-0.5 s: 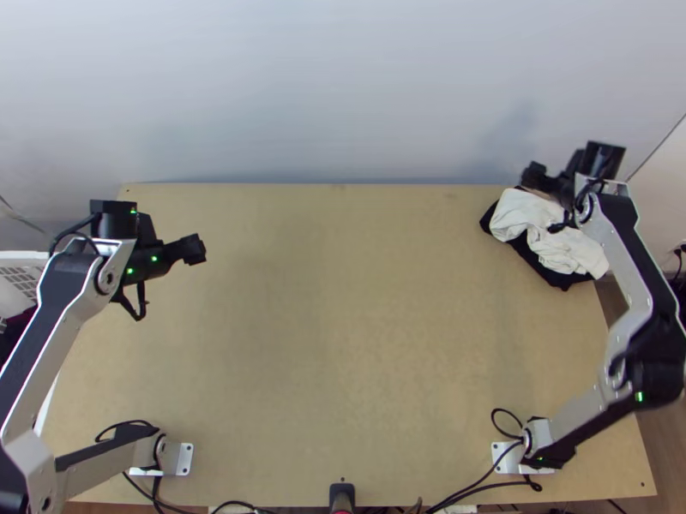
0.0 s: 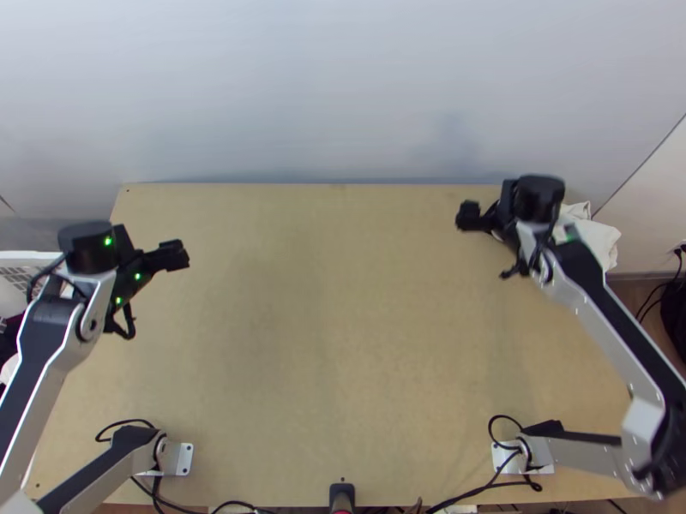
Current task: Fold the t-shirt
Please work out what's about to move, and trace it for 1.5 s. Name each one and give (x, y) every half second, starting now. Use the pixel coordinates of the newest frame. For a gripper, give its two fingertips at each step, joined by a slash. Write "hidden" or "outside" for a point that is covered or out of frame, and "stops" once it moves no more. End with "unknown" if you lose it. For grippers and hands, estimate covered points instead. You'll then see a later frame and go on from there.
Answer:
robot's left gripper: (143, 251)/(183, 241) (128, 278)/(170, 269) (127, 294)/(169, 288) (136, 305)/(176, 300)
robot's right gripper: (465, 198)/(508, 197) (444, 263)/(489, 252) (454, 295)/(498, 283) (480, 309)/(526, 302)

